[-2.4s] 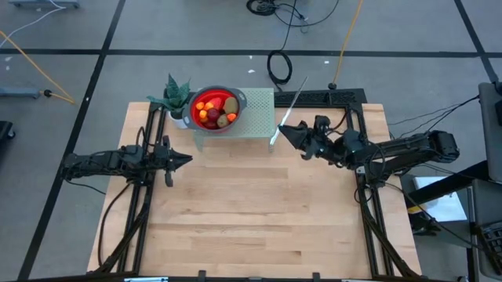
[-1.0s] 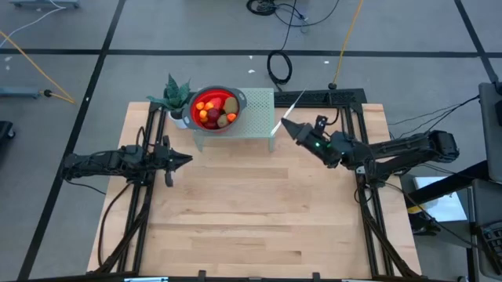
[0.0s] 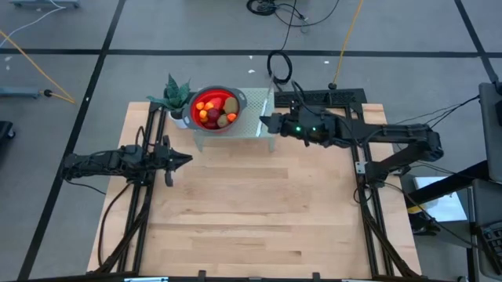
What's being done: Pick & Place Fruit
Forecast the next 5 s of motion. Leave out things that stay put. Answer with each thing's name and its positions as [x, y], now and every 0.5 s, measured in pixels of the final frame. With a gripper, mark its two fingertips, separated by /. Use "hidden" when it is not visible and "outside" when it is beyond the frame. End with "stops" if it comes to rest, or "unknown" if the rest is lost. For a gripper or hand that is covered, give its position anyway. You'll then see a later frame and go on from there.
silver table knife: [265, 106] [266, 100] [267, 94] [266, 89] [264, 89] [259, 105] [265, 104] [264, 106] stops
robot's right gripper: [262, 116]/[263, 117] [268, 111]/[269, 112] [263, 108]/[264, 108] [262, 106]/[263, 106] [260, 102]/[261, 103] [257, 117]/[258, 117] stops

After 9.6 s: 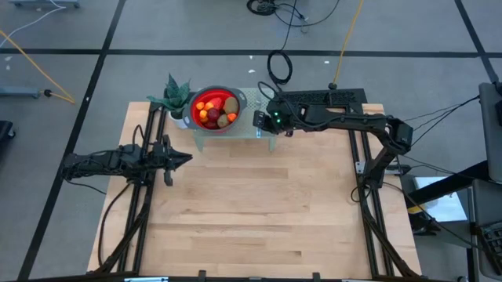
robot's right gripper: [258, 124]/[260, 125] [259, 122]/[261, 123] [266, 125]/[267, 125] [275, 124]/[275, 124] [295, 146]/[295, 146] [314, 155]/[314, 155] [319, 160]/[319, 160] [320, 155]/[320, 155] stops

